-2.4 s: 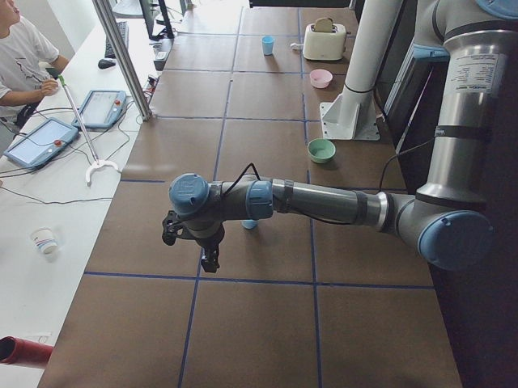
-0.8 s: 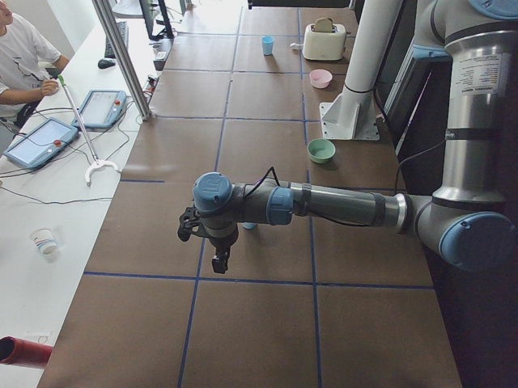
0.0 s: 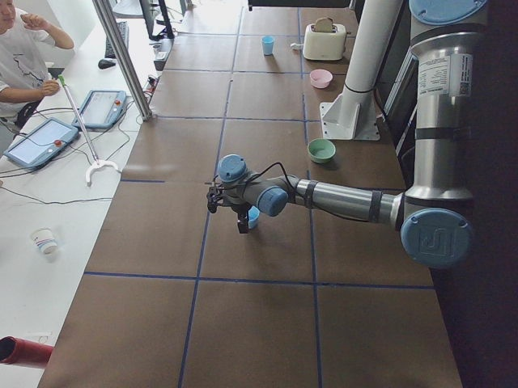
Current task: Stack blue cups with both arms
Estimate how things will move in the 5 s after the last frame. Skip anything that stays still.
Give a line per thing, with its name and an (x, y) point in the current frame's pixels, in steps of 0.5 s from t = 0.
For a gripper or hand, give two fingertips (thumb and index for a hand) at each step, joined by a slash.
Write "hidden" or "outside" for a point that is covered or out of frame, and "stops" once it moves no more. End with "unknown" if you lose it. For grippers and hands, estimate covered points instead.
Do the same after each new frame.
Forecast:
light blue cup: (250, 216) (250, 216) hidden hidden hidden (261, 108) (261, 110) stops
robot's left gripper: (246, 230)/(247, 208) (252, 232)/(253, 212) (251, 227)/(251, 218) (239, 173)/(239, 172) (256, 121)/(256, 121) (262, 113)/(262, 112) (262, 115)/(262, 115) (262, 117)/(262, 116) (259, 112)/(259, 100) (259, 110)/(258, 95) (259, 109)/(257, 94)
robot's right gripper: (250, 12)/(249, 7) (251, 12)/(250, 7) (251, 12)/(250, 7) (251, 12)/(250, 7) (250, 12)/(248, 8) (250, 13)/(248, 8) (250, 13)/(248, 8) (250, 13)/(248, 8) (252, 19)/(251, 14) (259, 33)/(258, 28) (265, 38)/(264, 33)

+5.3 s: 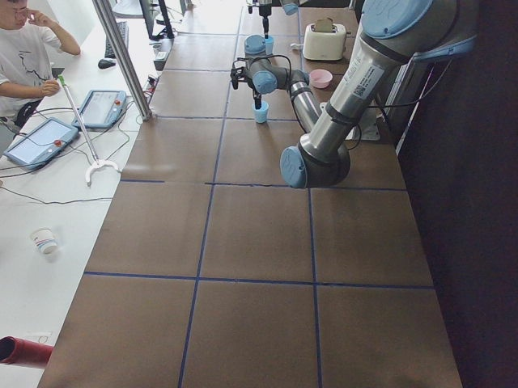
hand on the right: (29, 21)/(23, 12) (28, 21)/(23, 14) (27, 22)/(24, 15) (26, 25)/(24, 18) (25, 28)/(22, 21) (23, 32)/(20, 23) (28, 26)/(22, 16) stops
robot's left gripper: (259, 109)/(257, 93) (257, 108)/(255, 92) (254, 108)/(252, 91) (249, 106)/(247, 89) (241, 114)/(239, 96) (234, 126)/(233, 108) (234, 126)/(233, 108) (235, 125)/(234, 107) (235, 124)/(234, 106) (235, 127)/(234, 109) (224, 153)/(228, 135)
robot's right gripper: (267, 40)/(266, 35) (269, 43)/(267, 38) (268, 43)/(268, 43) (256, 43)/(256, 43) (249, 52)/(249, 51) (257, 76)/(257, 76) (258, 88)/(258, 88) (260, 92)/(260, 92) (260, 94)/(260, 93) (258, 90)/(258, 81) (247, 53)/(246, 44)

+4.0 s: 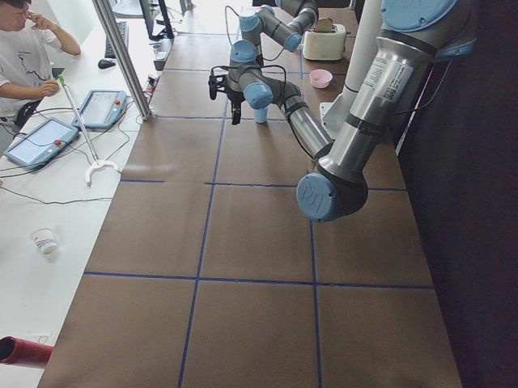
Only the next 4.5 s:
robot's left gripper: (235, 124)/(234, 106) (235, 128)/(234, 110) (223, 155)/(228, 137) (196, 200)/(206, 179) (181, 241)/(197, 217) (192, 251)/(204, 224) (198, 256)/(208, 228) (203, 259)/(213, 231) stops
robot's right gripper: (260, 94)/(260, 93) (257, 88)/(258, 80) (246, 51)/(246, 43) (244, 28)/(241, 20) (243, 14)/(241, 8) (245, 12)/(242, 6) stops

